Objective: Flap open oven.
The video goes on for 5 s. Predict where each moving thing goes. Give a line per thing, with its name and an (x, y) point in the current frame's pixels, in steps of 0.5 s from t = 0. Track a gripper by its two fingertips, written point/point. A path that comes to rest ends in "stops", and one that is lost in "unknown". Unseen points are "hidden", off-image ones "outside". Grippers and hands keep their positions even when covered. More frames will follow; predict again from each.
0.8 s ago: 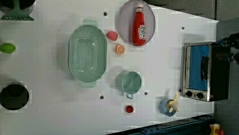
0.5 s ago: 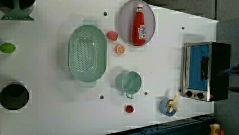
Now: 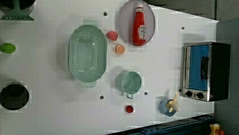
blue oven door with black handle: (198, 68) (198, 68) (198, 68) (198, 68) (198, 68) (198, 68) (198, 68) (195, 68) (188, 68) (182, 67) (179, 67)
black robot gripper: outside (231, 79)/(232, 83) outside outside (214, 71)/(216, 73) (206, 71)/(208, 73) (204, 71)/(206, 73) (198, 70)/(200, 72) (185, 69)/(186, 71) (173, 68)/(174, 70) (167, 67)/(168, 69)

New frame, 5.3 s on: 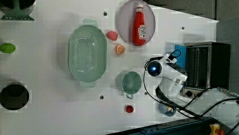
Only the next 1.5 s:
black robot gripper: (165, 67)/(167, 69) (171, 60)/(173, 62) (204, 49)/(202, 54) (231, 62)/(230, 63)

